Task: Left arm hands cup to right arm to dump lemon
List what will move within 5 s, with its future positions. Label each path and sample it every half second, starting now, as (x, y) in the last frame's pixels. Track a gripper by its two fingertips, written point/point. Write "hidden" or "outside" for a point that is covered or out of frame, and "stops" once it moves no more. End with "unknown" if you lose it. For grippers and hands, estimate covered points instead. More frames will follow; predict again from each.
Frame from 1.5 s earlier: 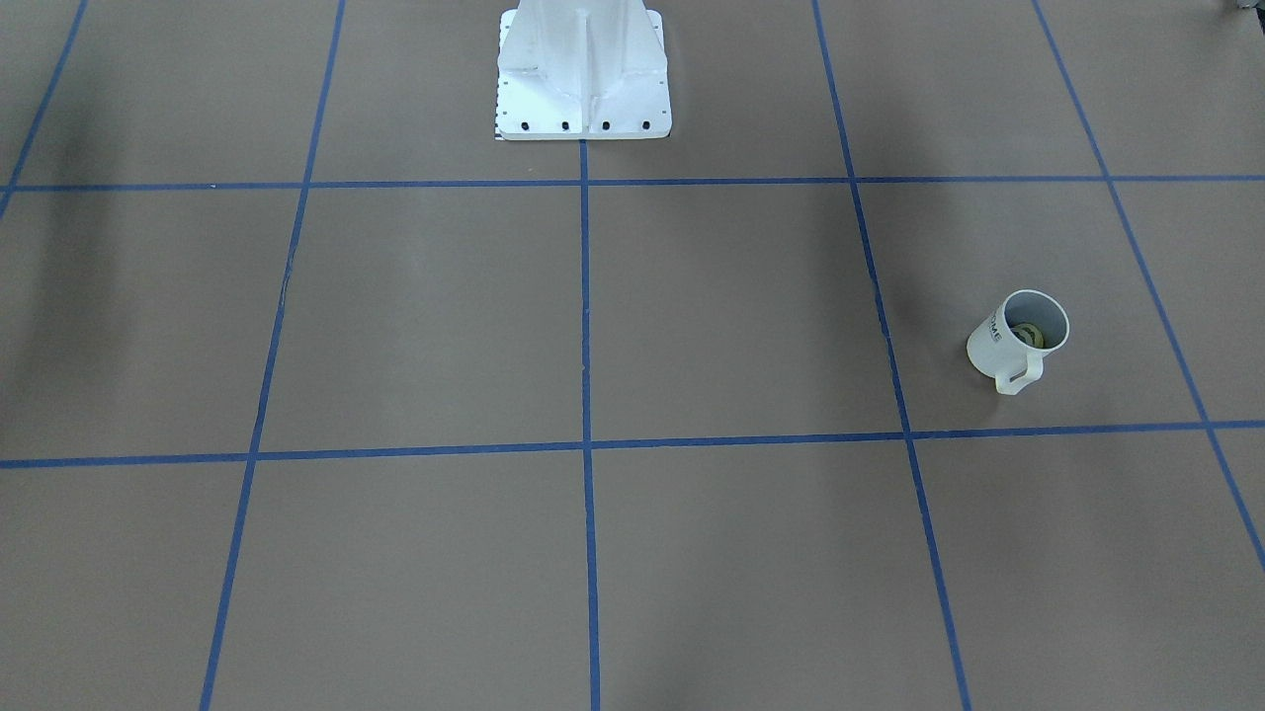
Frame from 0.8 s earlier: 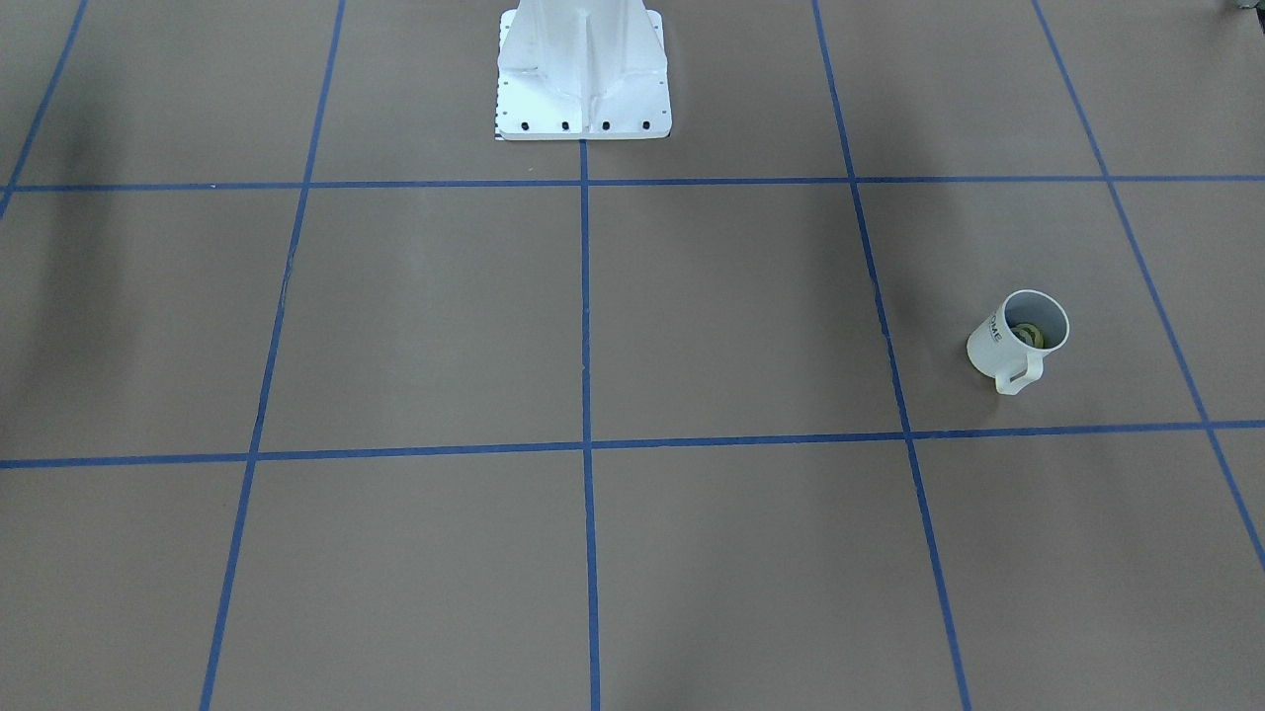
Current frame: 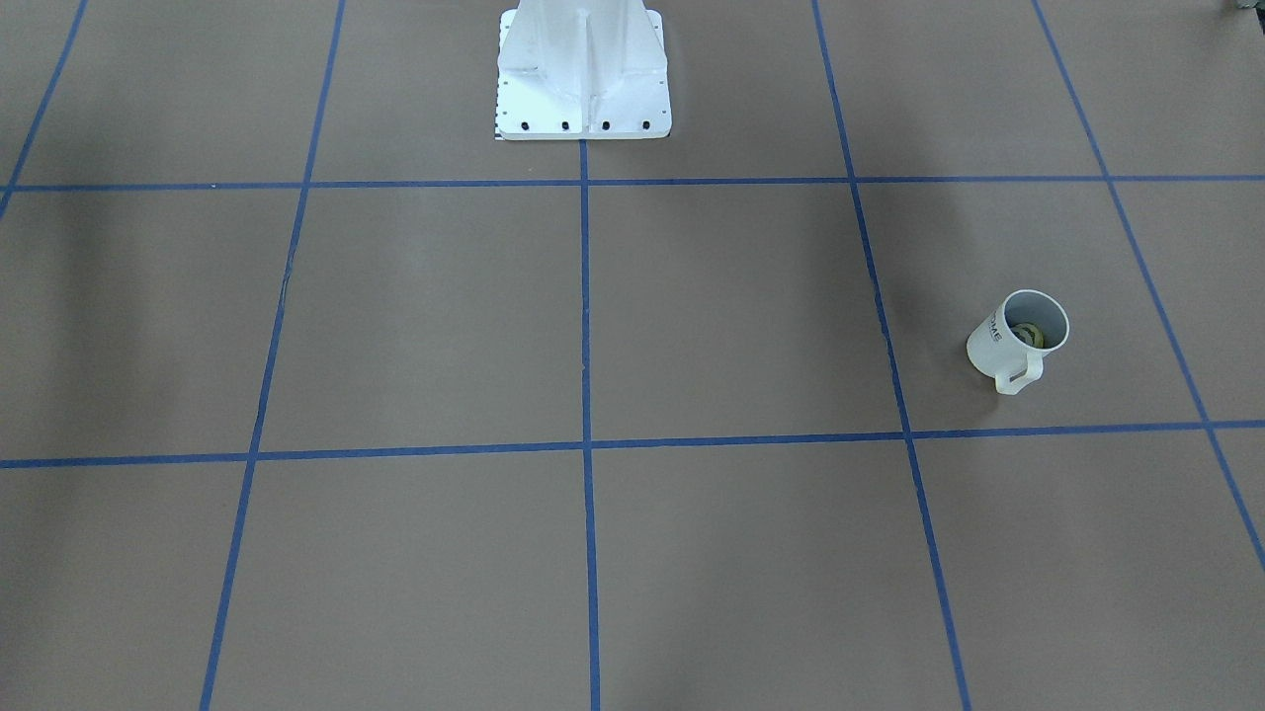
white mug: (1018, 340) (1018, 340) (1018, 340) (1018, 340) (1018, 340) (1001, 331) (976, 330) (920, 380) (864, 431) (785, 441) (703, 425)
yellow-green lemon slice: (1026, 338) (1026, 338) (1026, 338) (1026, 338) (1026, 338) hidden hidden hidden hidden hidden (707, 427)
robot's left gripper: outside outside/(1244, 228) (1190, 277)/(1119, 260) (1108, 298)/(1041, 295) (1077, 316)/(1020, 314) (1043, 326)/(1037, 326) (1022, 312)/(1020, 312) (980, 334)/(977, 335) (910, 388)/(908, 390) (821, 413)/(819, 415) (735, 385)/(733, 387)
robot's right gripper: outside outside outside (72, 293)/outside (79, 294)/outside (80, 294)/outside (95, 299)/outside (158, 333)/(55, 385) (270, 366)/(165, 426) (436, 344)/(349, 396) (546, 343)/(466, 384)

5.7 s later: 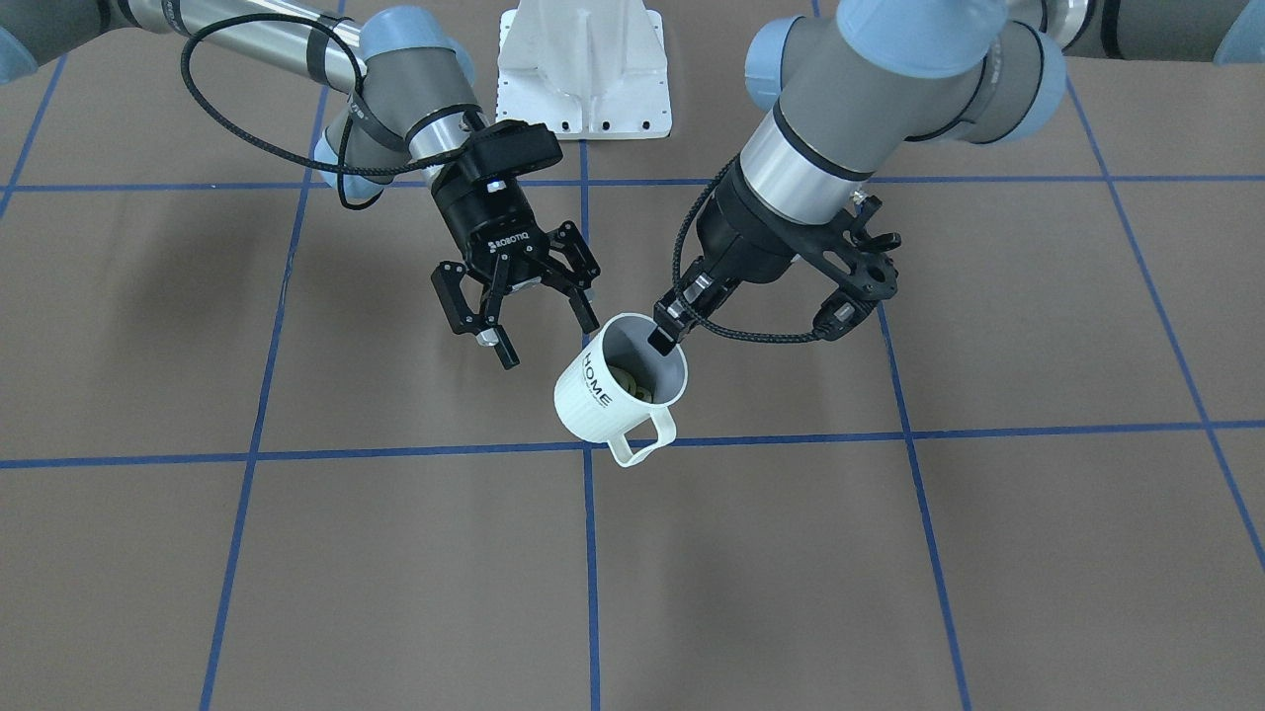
white mug: (621, 383) (601, 374) (583, 365) (575, 357) (567, 348) (559, 340) (556, 334) (549, 328) (536, 321) (523, 315) (489, 313)
yellow-green lemon slice: (625, 385) (605, 376) (587, 367) (578, 359) (570, 350) (561, 342) (558, 336) (551, 330) (537, 324) (523, 318) (487, 317)
robot's left gripper: (659, 349)/(657, 351) (641, 339)/(639, 341) (619, 332)/(617, 334) (609, 324)/(607, 325) (605, 319)/(602, 320) (596, 309)/(594, 310) (592, 305)/(590, 306) (589, 299)/(587, 300) (596, 293)/(580, 301) (650, 278)/(586, 298) (840, 327)/(772, 346)
robot's right gripper: (591, 334)/(517, 367) (590, 334)/(518, 364) (586, 336)/(514, 364) (585, 337)/(513, 365) (584, 338)/(512, 365) (583, 338)/(511, 366) (582, 339)/(509, 366) (582, 340)/(510, 366) (577, 344)/(510, 369) (573, 340)/(504, 366) (528, 324)/(449, 351)

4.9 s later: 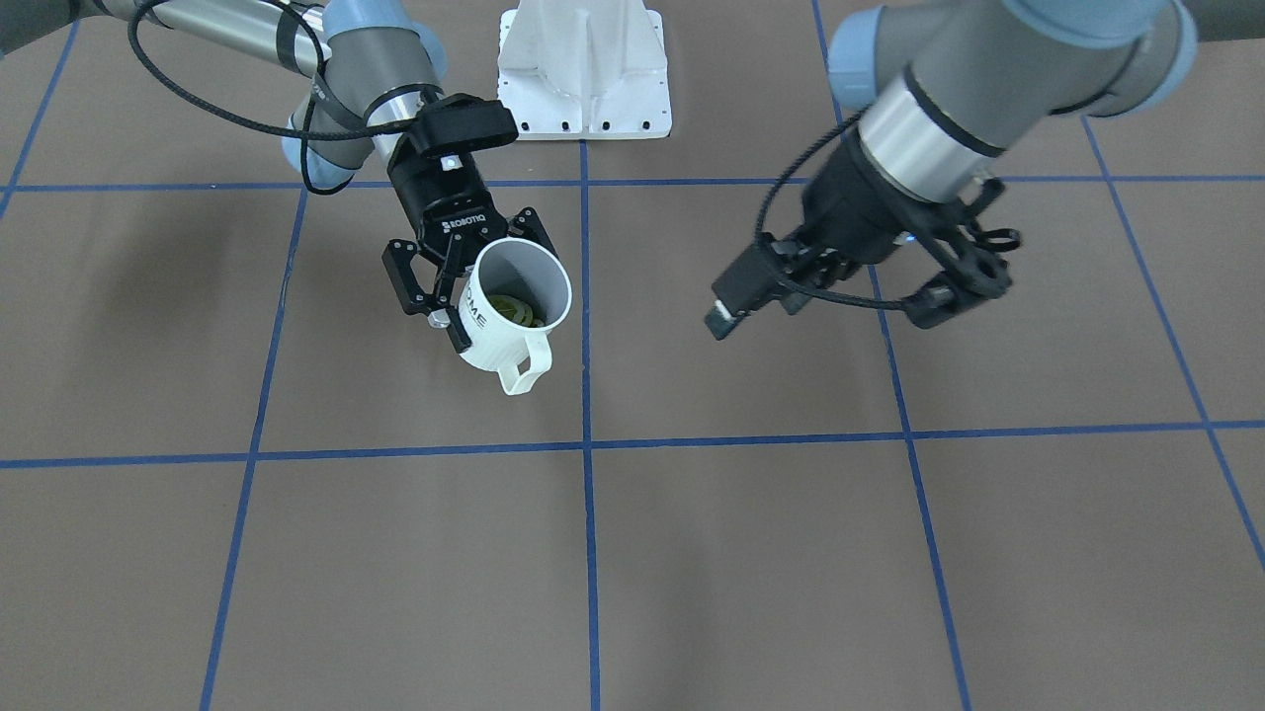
white mug: (514, 310) (416, 321) (255, 283) (152, 259) (49, 234) hidden hidden hidden hidden hidden hidden
yellow-green lemon slice: (512, 314) (416, 325) (271, 290) hidden hidden hidden hidden hidden hidden hidden hidden
robot's left gripper: (777, 311)/(710, 332) (1032, 369)/(958, 377) outside/(1209, 370) outside outside outside outside outside outside stops
robot's right gripper: (546, 324)/(470, 351) (464, 336)/(375, 364) (324, 301)/(224, 327) (188, 259)/(86, 283) (43, 215)/outside outside outside outside outside outside outside

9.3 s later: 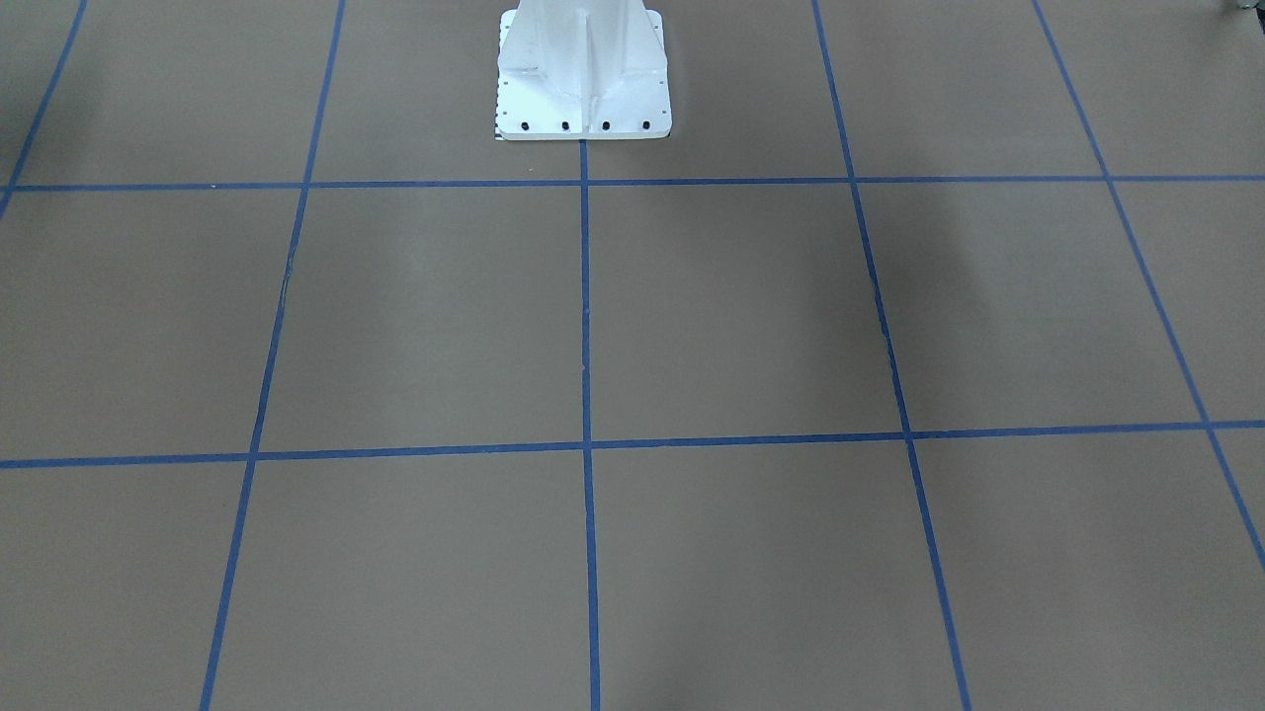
white mug: hidden hidden hidden hidden hidden (261, 462) (387, 448) (465, 432) (542, 416) (574, 400) (581, 384)
robot's left gripper: outside outside outside outside outside/(1239, 280) (1141, 324)/(1066, 313) (989, 322)/(913, 318) (877, 343)/(797, 343) (804, 386)/(723, 386) (740, 368)/(657, 367) (713, 356)/(631, 353)
robot's right gripper: outside outside outside outside (13, 456)/outside (258, 471)/(168, 510) (447, 465)/(356, 486) (534, 453)/(449, 471) (585, 432)/(508, 450) (607, 407)/(533, 422) (617, 391)/(540, 404)

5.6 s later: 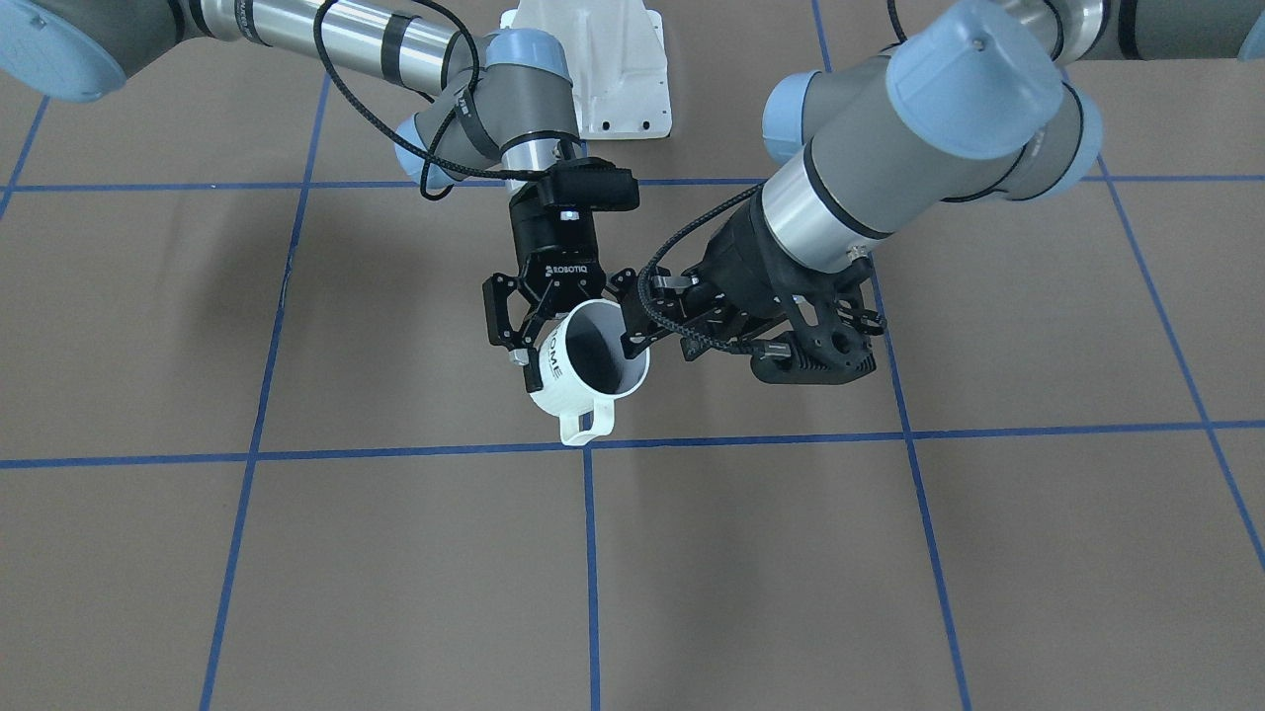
white mug: (589, 365) (591, 362) (587, 361) (583, 360) (585, 366) (591, 378) (609, 393) (687, 418) (765, 443) (868, 405) (973, 362)
robot's left gripper: (683, 355)/(621, 352) (651, 354)/(615, 351) (646, 354)/(616, 352) (631, 357)/(628, 357) (633, 361)/(630, 361) (635, 364)/(632, 364) (653, 385)/(651, 385) (698, 413)/(696, 414) (807, 431)/(805, 432) (938, 403)/(936, 403) (1035, 356)/(1034, 356)
robot's right gripper: (617, 384)/(540, 393) (618, 381)/(541, 390) (617, 379)/(539, 388) (610, 378)/(533, 385) (617, 354)/(533, 363) (602, 296)/(520, 310) (572, 238)/(484, 258) (527, 288)/(435, 315) (401, 390)/(298, 421) (216, 425)/(103, 451) (7, 434)/outside

